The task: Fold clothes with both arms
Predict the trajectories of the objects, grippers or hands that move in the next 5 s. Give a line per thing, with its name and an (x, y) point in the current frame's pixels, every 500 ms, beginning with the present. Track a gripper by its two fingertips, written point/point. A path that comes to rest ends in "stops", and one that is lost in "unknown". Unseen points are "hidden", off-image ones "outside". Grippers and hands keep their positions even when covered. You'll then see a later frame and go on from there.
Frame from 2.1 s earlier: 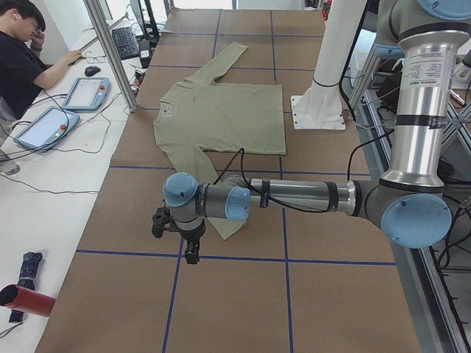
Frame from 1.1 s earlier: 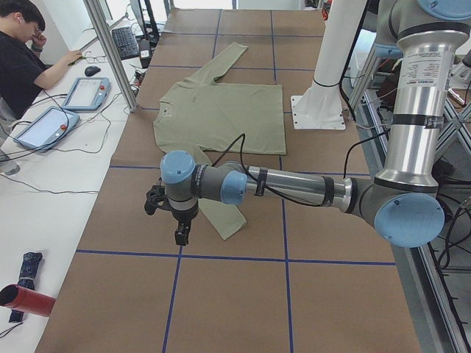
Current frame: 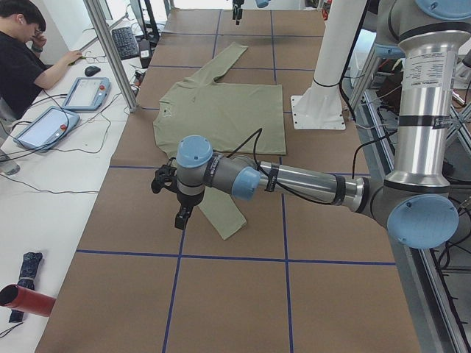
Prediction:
robot's left gripper: (183, 226)/(194, 204) (183, 226)/(195, 204) (185, 223)/(196, 201) (191, 215)/(202, 193) (194, 210)/(206, 188) stops
robot's right gripper: (238, 27)/(235, 22) (239, 45)/(237, 39) (241, 47)/(239, 41) (243, 47)/(241, 41) (244, 48)/(242, 42) (243, 49)/(241, 43) (243, 49)/(241, 43) (242, 49)/(242, 46) (241, 46)/(241, 46) (236, 44)/(236, 44) (220, 49)/(220, 49)

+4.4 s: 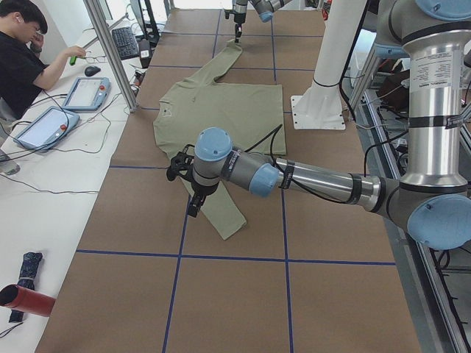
robot's left gripper: (195, 213)/(206, 190) (195, 213)/(206, 191) (195, 213)/(206, 191) (195, 214)/(206, 192) (196, 216)/(207, 194) (197, 219)/(207, 196) (198, 220)/(208, 197) (198, 221)/(208, 199) (198, 224)/(208, 201) (196, 227)/(206, 204) (187, 230)/(196, 206)
robot's right gripper: (238, 44)/(238, 44) (224, 47)/(224, 47) (210, 58)/(210, 58) (198, 75)/(198, 75) (200, 98)/(200, 98) (206, 115)/(206, 114) (212, 125)/(211, 125) (215, 128)/(215, 128) (213, 130)/(212, 128) (214, 132)/(209, 123) (210, 129)/(208, 120)

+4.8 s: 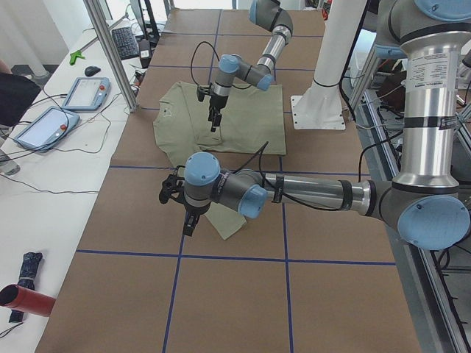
robot's left gripper: (191, 230)/(200, 207) (186, 227)/(193, 204) (202, 227)/(203, 205) (223, 230)/(219, 209) (234, 233)/(229, 213) (235, 238)/(230, 219) (235, 240)/(230, 221) (235, 239)/(230, 222) (232, 231)/(232, 228) (232, 219)/(232, 218) (222, 188)/(221, 187)
robot's right gripper: (213, 132)/(210, 122) (204, 118)/(205, 108) (204, 85)/(205, 76) (212, 57)/(211, 49) (214, 52)/(213, 44) (214, 52)/(213, 44) (215, 52)/(213, 45) (214, 52)/(213, 44) (215, 52)/(213, 44) (215, 51)/(214, 44) (220, 49)/(219, 42)

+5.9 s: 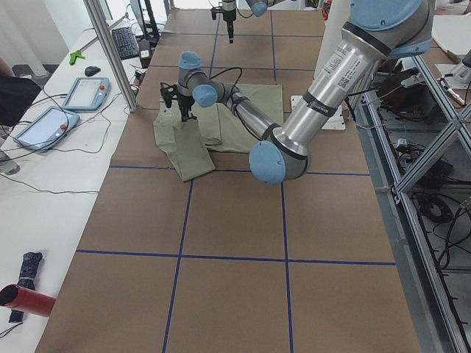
robot's left gripper: (184, 120)/(184, 120) (182, 80)/(182, 80) (204, 64)/(204, 63) (211, 70)/(211, 70) (216, 71)/(215, 69) (215, 79)/(211, 67) (218, 93)/(215, 78) (224, 114)/(225, 99) (235, 140)/(238, 125) (241, 153)/(245, 136) (241, 155)/(245, 139)
robot's right gripper: (232, 45)/(231, 37) (235, 43)/(234, 36) (235, 43)/(234, 35) (234, 42)/(234, 34) (234, 41)/(233, 34) (233, 41)/(233, 34) (234, 44)/(234, 36) (242, 60)/(242, 54) (258, 79)/(259, 71) (270, 86)/(271, 78) (276, 90)/(277, 81)

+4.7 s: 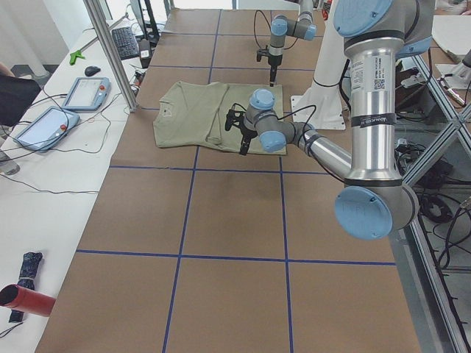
robot's left gripper: (241, 153)/(245, 137) (241, 157)/(245, 140) (240, 155)/(244, 138) (240, 154)/(244, 138) (240, 154)/(244, 138) (240, 154)/(244, 138) (240, 155)/(243, 139) (256, 157)/(254, 141) (278, 156)/(274, 142) (280, 156)/(277, 144) (280, 157)/(277, 147)
robot's right gripper: (272, 88)/(273, 80) (277, 91)/(278, 83) stops

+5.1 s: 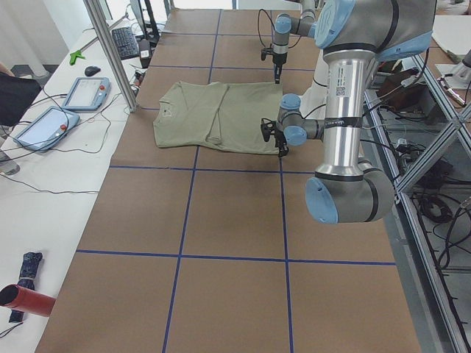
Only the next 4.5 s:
olive green long-sleeve shirt: (219, 118) (219, 118) (221, 115) (229, 112) (236, 109) (233, 110) (229, 110) (221, 111) (215, 111) (212, 112)
robot's left gripper: (280, 157)/(277, 148) (279, 153)/(279, 153) (281, 146)/(281, 145) (290, 134)/(290, 133) (301, 125)/(301, 125) (298, 121)/(298, 121) (271, 121)/(271, 120) (249, 112)/(249, 112) (232, 116)/(231, 115) (216, 124)/(216, 124)
robot's right gripper: (278, 85)/(278, 85) (278, 85)/(278, 85) (278, 81)/(278, 81) (282, 72)/(282, 72) (291, 58)/(291, 58) (284, 56)/(284, 55) (263, 55)/(263, 55) (236, 54)/(236, 54) (217, 54)/(217, 54) (202, 60)/(202, 60)

